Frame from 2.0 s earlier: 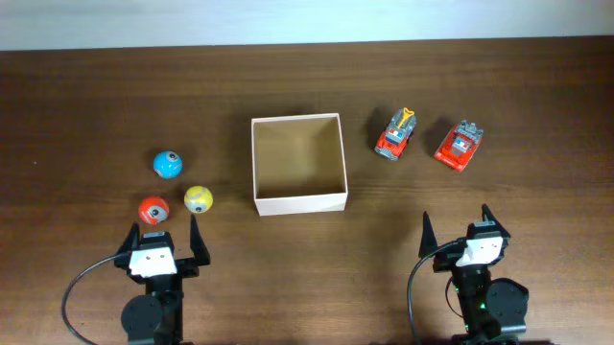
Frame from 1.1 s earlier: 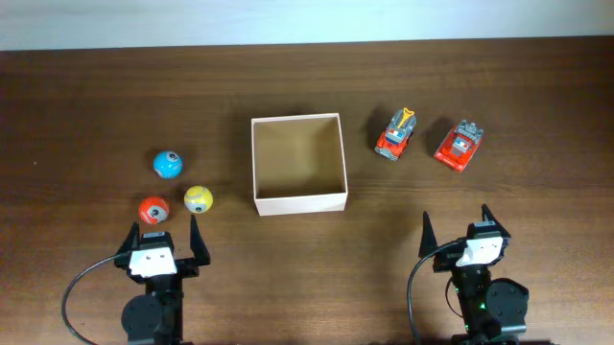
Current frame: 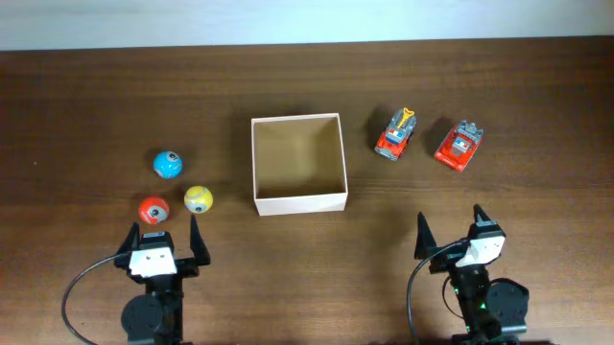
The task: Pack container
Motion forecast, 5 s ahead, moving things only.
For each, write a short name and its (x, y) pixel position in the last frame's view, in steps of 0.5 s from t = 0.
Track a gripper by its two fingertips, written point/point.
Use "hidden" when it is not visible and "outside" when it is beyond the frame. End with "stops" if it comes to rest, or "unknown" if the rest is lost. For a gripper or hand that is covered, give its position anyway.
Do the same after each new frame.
robot's right gripper: (422, 214)/(470, 207) (446, 184)/(500, 188) (399, 121)/(442, 123) (438, 123)/(482, 146) (472, 130)/(511, 159) (454, 131)/(494, 152) (433, 120)/(473, 137) (433, 130)/(473, 148) (436, 133)/(475, 151) (433, 141)/(470, 158) (435, 142)/(468, 156)

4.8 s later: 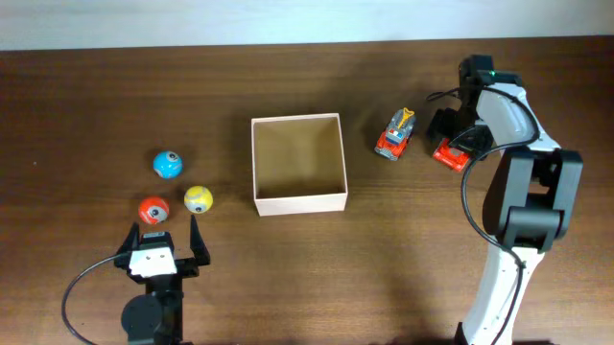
red toy fire truck: (459, 146) (458, 145) (458, 147) (425, 120) (392, 93) (326, 101) (280, 121) (277, 135) (277, 136) (278, 143) (275, 147)
robot's right gripper: (434, 142)/(468, 156) (442, 144)/(463, 154) (441, 147)/(463, 156) (435, 114)/(459, 120) (384, 87)/(402, 90) (281, 116)/(300, 108) (269, 124)/(293, 117) (258, 146)/(283, 142) (262, 142)/(288, 139) (262, 147)/(287, 144) (262, 155)/(286, 153)

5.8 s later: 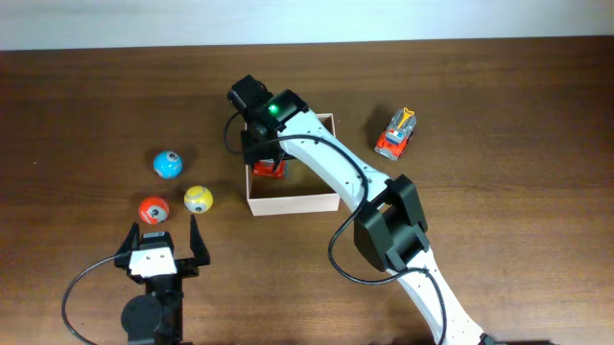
open white cardboard box: (292, 164) (293, 164) (293, 164) (293, 164) (292, 165) (294, 164) (303, 158) stops
robot's right gripper: (256, 154)/(292, 150) (264, 139)/(287, 135) (292, 141)/(296, 141) (293, 149)/(297, 148) (283, 146)/(286, 146) (286, 144)/(293, 143) (325, 133)/(330, 132) (322, 136)/(331, 135) (310, 112)/(340, 110) (390, 83)/(432, 93) (386, 97)/(424, 112)

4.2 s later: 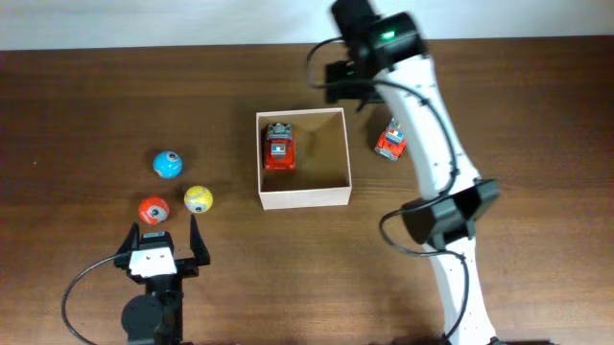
red toy truck with yellow crane: (395, 134) (395, 134) (395, 134) (395, 134) (394, 134) (397, 125) (399, 116) (391, 100) (336, 99) (308, 110) (312, 121)
robot's right gripper: (336, 96)/(378, 96) (396, 83)/(437, 95) (382, 110)/(417, 125) (377, 128)/(410, 144) (382, 130)/(404, 140) (384, 132)/(402, 139) (385, 128)/(405, 132) (381, 94)/(403, 95) (308, 99)/(329, 95) (295, 111)/(317, 107) (301, 125)/(323, 124)

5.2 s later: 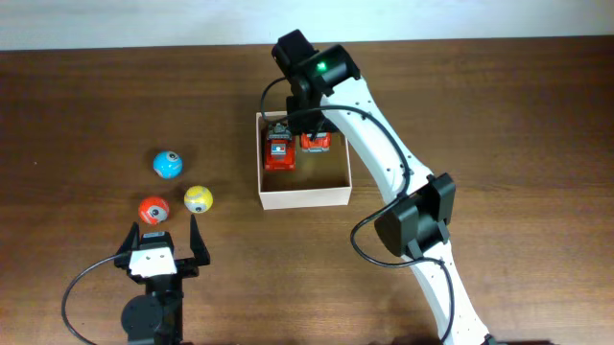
red toy truck with yellow crane: (314, 127) (313, 136) (313, 139) (312, 141) (311, 145) stops
robot's left gripper: (138, 224)/(190, 216) (138, 224)/(190, 216) (138, 224)/(190, 216) (138, 224)/(190, 216) (138, 224)/(190, 216) (138, 224)/(190, 216) (138, 224)/(190, 216) (138, 224)/(190, 216) (138, 223)/(190, 217) (138, 223)/(190, 217) (121, 217)/(176, 207)
robot's right gripper: (302, 128)/(323, 127) (302, 138)/(323, 136) (300, 139)/(321, 137) (301, 142)/(321, 141) (294, 142)/(326, 139) (294, 135)/(328, 131) (309, 106)/(350, 101) (426, 59)/(474, 73) (512, 61)/(558, 86) (535, 65)/(580, 92) (538, 66)/(583, 93)

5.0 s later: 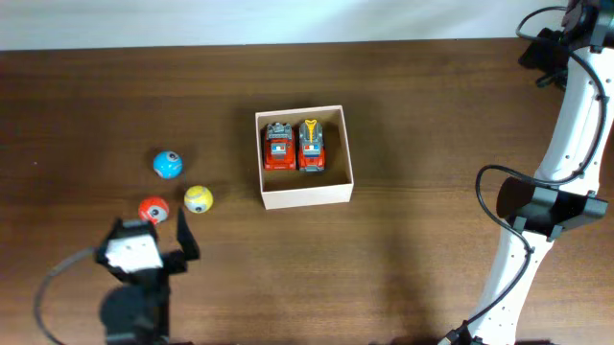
yellow ball: (199, 199) (199, 199) (199, 199) (199, 199) (199, 199) (199, 199) (207, 198) (220, 169) (261, 146) (281, 163) (277, 175)
robot's left gripper: (121, 217)/(176, 207) (152, 182)/(202, 176) (181, 190)/(223, 180) (174, 197)/(217, 187) (178, 209)/(219, 199) (185, 206)/(213, 199) (203, 202)/(216, 199) (207, 164)/(221, 161) (264, 147)/(277, 150) (272, 161)/(285, 167) (262, 166)/(292, 181)

